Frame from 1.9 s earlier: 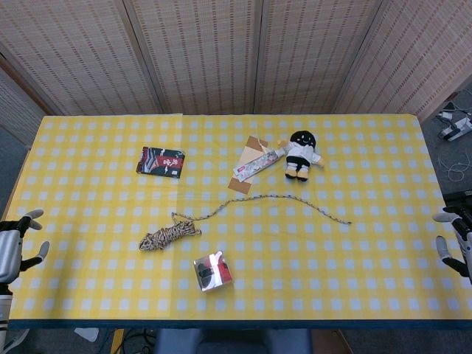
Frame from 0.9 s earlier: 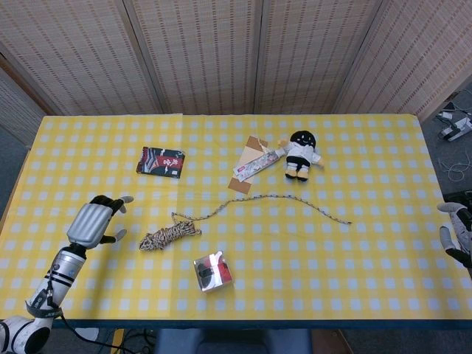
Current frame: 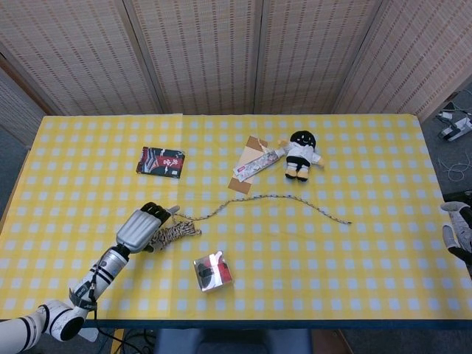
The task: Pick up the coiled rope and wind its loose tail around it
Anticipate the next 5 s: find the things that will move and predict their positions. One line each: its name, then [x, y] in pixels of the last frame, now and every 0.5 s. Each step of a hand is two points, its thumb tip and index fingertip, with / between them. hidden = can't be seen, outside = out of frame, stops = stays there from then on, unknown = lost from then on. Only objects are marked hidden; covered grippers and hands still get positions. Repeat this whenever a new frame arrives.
coiled beige speckled rope: [188, 226] [188, 226] [182, 229] [180, 231] [180, 228] [178, 221] [171, 207] [167, 199] [167, 198] [168, 201] [169, 204]
left robot hand: [162, 243]/[179, 207] [164, 243]/[182, 210] [153, 238]/[164, 213] [150, 236]/[158, 218] [149, 236]/[157, 221] [145, 231]/[152, 217] [140, 221]/[144, 206] [139, 214]/[138, 199] [141, 215]/[139, 200] [144, 218]/[142, 203] [145, 220]/[143, 205]
right robot hand: [445, 226]/[441, 206] [448, 227]/[444, 206] [449, 228]/[445, 207] [452, 229]/[448, 208] [454, 229]/[450, 208] [452, 229]/[448, 208] [427, 226]/[421, 207] [354, 217]/[345, 202] [315, 209]/[307, 196] [290, 202]/[284, 192] [279, 201]/[274, 192]

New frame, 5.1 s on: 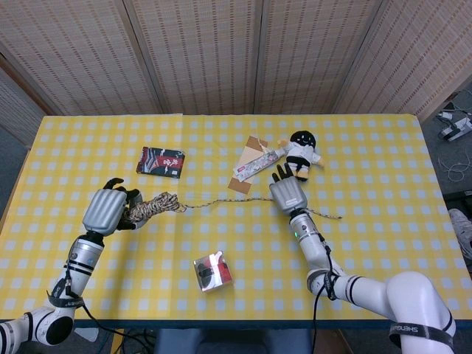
coiled beige speckled rope: [169, 204] [169, 206] [170, 206] [168, 205] [162, 200] [153, 187] [153, 170] [175, 173] [192, 185] [205, 188] [201, 183]
left robot hand: [145, 221]/[142, 206] [145, 223]/[142, 207] [146, 224]/[142, 209] [145, 222]/[141, 207] [140, 218]/[136, 203] [135, 205]/[128, 191] [143, 187]/[135, 174] [168, 189]/[161, 175] [188, 198]/[182, 183] [198, 204]/[191, 187] [196, 203]/[188, 185]
right robot hand: [277, 201]/[273, 192] [275, 201]/[271, 195] [275, 201]/[273, 196] [275, 201]/[273, 196] [274, 200]/[272, 196] [267, 202]/[264, 197] [241, 207]/[236, 200] [206, 192]/[200, 185] [199, 165]/[193, 159] [214, 153]/[209, 148] [239, 154]/[235, 147]

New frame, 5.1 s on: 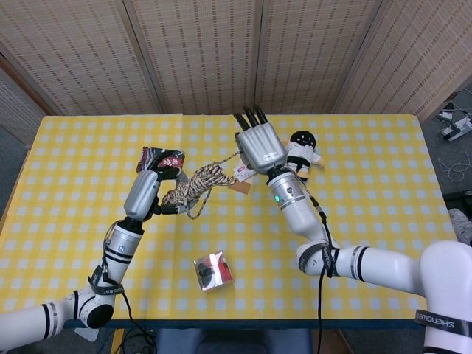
coiled beige speckled rope: [200, 182] [180, 166] [166, 155] [160, 155] [163, 169] [174, 185] [187, 196] [193, 196] [188, 183] [177, 171] [167, 163]
left robot hand: [195, 203]/[187, 184] [177, 186]/[168, 165] [163, 172]/[151, 154] [155, 171]/[145, 156] [160, 183]/[151, 167] [169, 197]/[163, 182] [183, 209]/[179, 193] [190, 210]/[184, 192] [184, 200]/[177, 181] [175, 188]/[165, 169] [162, 177]/[153, 158]
right robot hand: [243, 154]/[239, 147] [259, 169]/[254, 163] [257, 184]/[253, 179] [232, 196]/[227, 190] [195, 190]/[190, 184] [184, 176]/[178, 170] [186, 166]/[180, 160] [200, 165]/[195, 158] [220, 164]/[215, 156] [228, 172]/[224, 163] [230, 181]/[225, 171]

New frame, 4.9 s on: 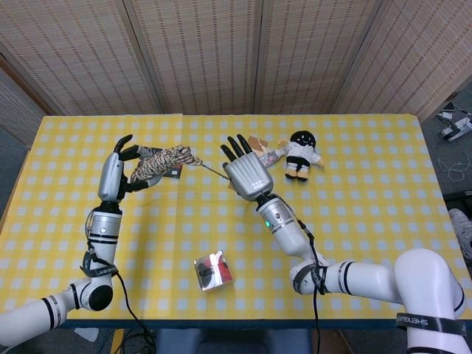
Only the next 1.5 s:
coiled beige speckled rope: [166, 162] [172, 167] [161, 162] [150, 160]
left robot hand: [162, 176]/[152, 158] [167, 181]/[157, 162] [156, 176]/[146, 159] [145, 174]/[134, 157]
right robot hand: [231, 181]/[226, 173] [227, 182]/[218, 164] [250, 183]/[230, 143] [316, 202]/[299, 156]

